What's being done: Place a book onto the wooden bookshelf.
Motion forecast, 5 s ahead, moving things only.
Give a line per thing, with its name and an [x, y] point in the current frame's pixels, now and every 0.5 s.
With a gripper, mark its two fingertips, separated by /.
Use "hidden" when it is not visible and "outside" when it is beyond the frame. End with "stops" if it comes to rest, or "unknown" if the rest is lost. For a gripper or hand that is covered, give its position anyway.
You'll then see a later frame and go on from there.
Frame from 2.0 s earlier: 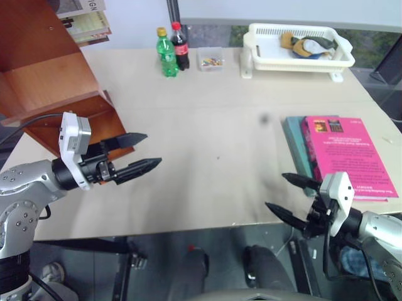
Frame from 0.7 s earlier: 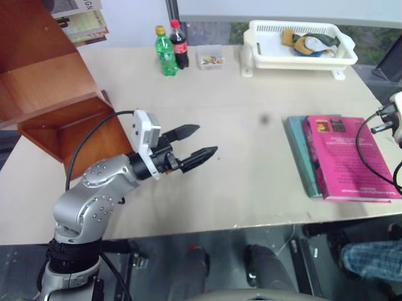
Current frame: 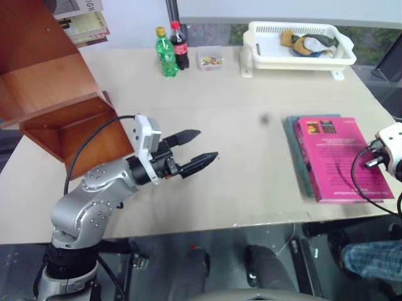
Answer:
pink hardcover book: [340, 157] [329, 155] [324, 155] [319, 157] [309, 161] [296, 165] [293, 168] [295, 168] [298, 168] stops
teal hardcover book: [325, 154] [329, 153] [330, 153] [327, 154] [317, 156] [305, 159] [301, 161] [303, 162] stops
left gripper: [201, 132]/[219, 153] [200, 134]/[218, 156] [200, 135]/[217, 157] [200, 142]/[214, 168] [202, 150]/[212, 181] [200, 148]/[212, 173] [213, 151]/[223, 168] [246, 156]/[247, 169] [273, 159]/[268, 169] stops
right gripper: [354, 159]/[353, 163] [348, 151]/[348, 156] [350, 147]/[349, 152] [340, 150]/[339, 155] [330, 152]/[329, 156] [319, 155]/[319, 160] [322, 155]/[318, 166] [329, 156]/[315, 182] [338, 157]/[316, 194] [344, 175]/[323, 213] [350, 184]/[327, 221]

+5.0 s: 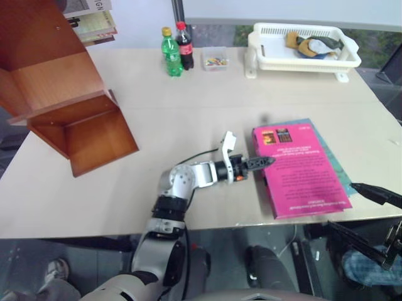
pink hardcover book: [300, 169] [298, 164] [246, 119] [187, 73] [129, 41] [79, 54] [50, 96] [48, 96] [49, 96] [52, 96] [58, 94]
teal hardcover book: [304, 162] [304, 162] [304, 162] [304, 162] [304, 162] [298, 159] [293, 157] [293, 157] [293, 157] [294, 158] [297, 159]
left gripper: [275, 160]/[271, 168] [270, 156]/[268, 164] [225, 115]/[222, 123] [176, 70]/[172, 76] [129, 30]/[133, 48] [87, 34]/[97, 48] [41, 83]/[46, 98] [42, 84]/[48, 100] [45, 83]/[55, 101] [50, 84]/[68, 113] [67, 137]/[91, 159]
right gripper: [350, 184]/[327, 221] [346, 184]/[324, 220] [330, 171]/[312, 207] [300, 154]/[287, 189] [273, 143]/[264, 175] [263, 139]/[256, 171] [252, 117]/[245, 152] [250, 86]/[242, 123] [253, 75]/[245, 113] [261, 85]/[254, 121] [290, 110]/[280, 142]

